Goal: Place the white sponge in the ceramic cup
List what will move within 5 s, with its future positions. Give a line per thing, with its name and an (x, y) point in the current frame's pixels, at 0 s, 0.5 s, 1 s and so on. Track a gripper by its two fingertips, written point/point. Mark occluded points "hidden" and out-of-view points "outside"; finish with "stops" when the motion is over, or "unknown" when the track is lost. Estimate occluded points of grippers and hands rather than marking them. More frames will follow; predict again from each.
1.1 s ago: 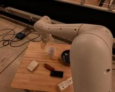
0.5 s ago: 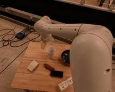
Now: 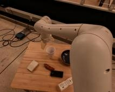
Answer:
robot's right gripper: (43, 50)/(52, 42) (43, 50)/(52, 42) (43, 50)/(52, 42) (43, 50)/(52, 42) (43, 50)/(52, 42) (38, 53)/(46, 43) (32, 62)/(38, 51) (30, 68)/(34, 56) (30, 70)/(33, 59) (30, 71)/(33, 60) (30, 71)/(33, 60)

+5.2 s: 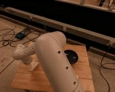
white sponge: (33, 66) (33, 66) (33, 64) (31, 58) (32, 49) (37, 44) (42, 44) (47, 46) (49, 48) (50, 50) (50, 50)
robot's right gripper: (30, 72)/(33, 60) (31, 73)/(33, 61) (32, 70)/(33, 63) (30, 60)/(30, 60) (31, 52)/(31, 51) (35, 45)/(36, 44) (40, 45)/(41, 44) (45, 47)/(46, 47) (45, 50)/(50, 46) (43, 52)/(53, 45) (43, 50)/(52, 43)

